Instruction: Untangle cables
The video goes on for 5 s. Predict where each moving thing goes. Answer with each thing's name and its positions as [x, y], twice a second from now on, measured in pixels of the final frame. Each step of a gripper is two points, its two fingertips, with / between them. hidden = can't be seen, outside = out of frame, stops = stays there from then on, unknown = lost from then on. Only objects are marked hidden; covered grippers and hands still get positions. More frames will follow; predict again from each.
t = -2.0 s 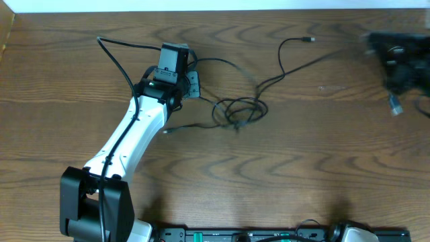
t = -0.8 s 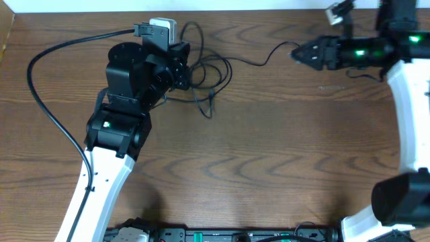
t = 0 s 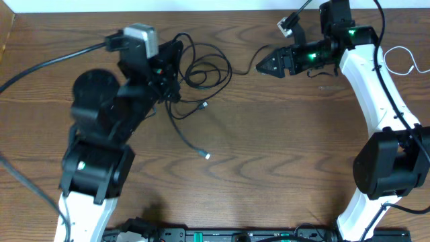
long coiled black cable: [195, 75] [189, 79] [188, 79] [188, 79] [188, 79] [187, 78] [186, 77] [195, 76] [201, 77] [206, 81] [214, 81]
short black USB cable: [214, 77] [204, 83] [200, 84] [200, 84] [200, 82] [199, 80] [198, 78] [228, 61] [260, 50] [289, 44] [286, 58]
robot's left gripper: [177, 42]/[178, 42] [159, 52]/[161, 52] [160, 55]/[162, 55] [159, 53]/[161, 54] [159, 53]/[161, 54] [160, 53]/[161, 54] [158, 54]/[160, 54] [159, 53]/[161, 53] [157, 58]/[159, 58] [158, 87]/[159, 87] [183, 117]/[184, 117]
robot's right gripper: [256, 67]/[270, 63] [241, 66]/[258, 62] [220, 81]/[239, 75] [223, 90]/[238, 76] [219, 88]/[231, 70] [202, 76]/[208, 64] [213, 73]/[213, 73] [276, 36]/[276, 36] [340, 13]/[340, 13] [369, 12]/[369, 12] [369, 12]/[369, 12]

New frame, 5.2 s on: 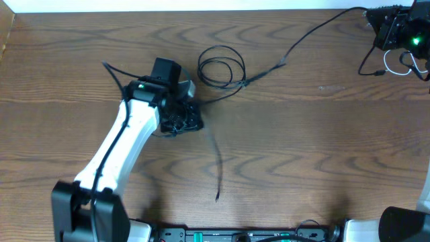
long coiled black cable: [216, 81] [224, 86] stops
short black USB cable: [284, 67] [288, 75] [284, 71] [284, 69] [302, 79] [314, 101] stops
robot's left gripper: [195, 126]/[203, 125] [209, 112]/[225, 116] [218, 101]/[234, 107] [219, 103]/[235, 110] [217, 103]/[233, 110] [213, 100]/[230, 106] [184, 93]/[203, 96] [176, 95]/[196, 97] [172, 95]/[201, 98] stops
robot's right gripper: [369, 12]/[369, 12] [370, 13]/[370, 13] outside outside outside outside [321, 11]/[334, 15] [283, 37]/[296, 45] [274, 44]/[287, 56] [271, 48]/[283, 57] [270, 53]/[291, 70]

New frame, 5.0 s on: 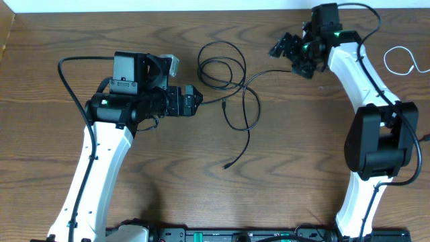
short black USB cable: [314, 101] [314, 101] [314, 100] [311, 91] [294, 57] [301, 40] [363, 74] [395, 97] [406, 113] [407, 110] [406, 108]
robot's right gripper: [270, 53]/[291, 70] [260, 69]/[276, 81] [261, 67]/[270, 75] [254, 54]/[254, 54] [259, 18]/[259, 18] outside [377, 20]/[377, 20] outside outside outside outside

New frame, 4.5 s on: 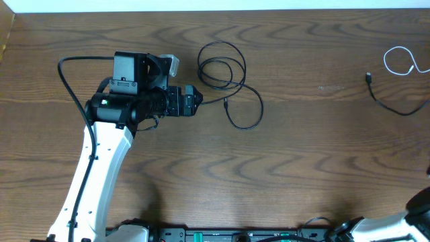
short black USB cable: [407, 110] [406, 108] [406, 106] [405, 104] [411, 116] [417, 127] [414, 133] [411, 134] hidden hidden [411, 134]
robot's left gripper: [172, 95]/[201, 98] [172, 95]/[201, 98] [172, 95]/[201, 98] [172, 95]/[201, 98] [172, 95]/[201, 98] [172, 95]/[201, 98] [172, 95]/[201, 98] [172, 95]/[201, 98] [172, 95]/[201, 98] [172, 92]/[201, 95] [149, 87]/[181, 87]
robot's right gripper: outside outside [403, 59]/outside [373, 93]/[378, 93] outside outside outside [366, 45]/[391, 54] [298, 47]/[329, 46] [291, 48]/[322, 47] [281, 50]/[311, 47]

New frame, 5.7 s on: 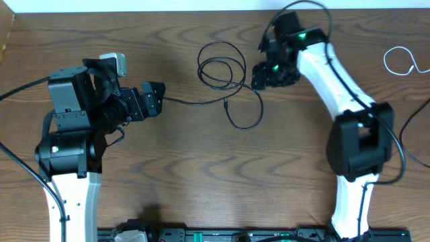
long coiled black cable: [223, 83] [223, 83] [224, 83] [248, 86] [250, 89] [247, 91] [247, 91] [247, 92] [248, 93] [249, 94] [249, 97]
robot's left gripper: [130, 88]/[163, 86] [133, 93]/[165, 89] [134, 93]/[165, 89] [134, 93]/[166, 89] stops
robot's right gripper: [253, 87]/[270, 85] [247, 104]/[260, 102] [253, 100]/[253, 100] [306, 80]/[306, 80] [255, 84]/[262, 83] [253, 72]/[276, 73] [253, 89]/[276, 91] [257, 92]/[275, 94] [254, 86]/[274, 92] [265, 92]/[277, 95] [274, 95]/[274, 95]

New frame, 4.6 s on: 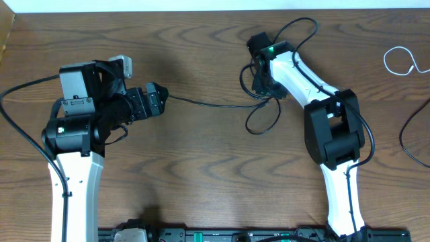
long coiled black cable: [249, 95] [249, 98] [267, 79] [274, 85] [280, 90] stops
robot's right gripper: [267, 93]/[276, 95] [275, 94]/[275, 94] [309, 50]/[309, 50] outside outside [345, 66]/[364, 72] [313, 86]/[332, 91] [298, 91]/[320, 93] [290, 83]/[313, 85] [289, 90]/[311, 93] [291, 92]/[310, 97]

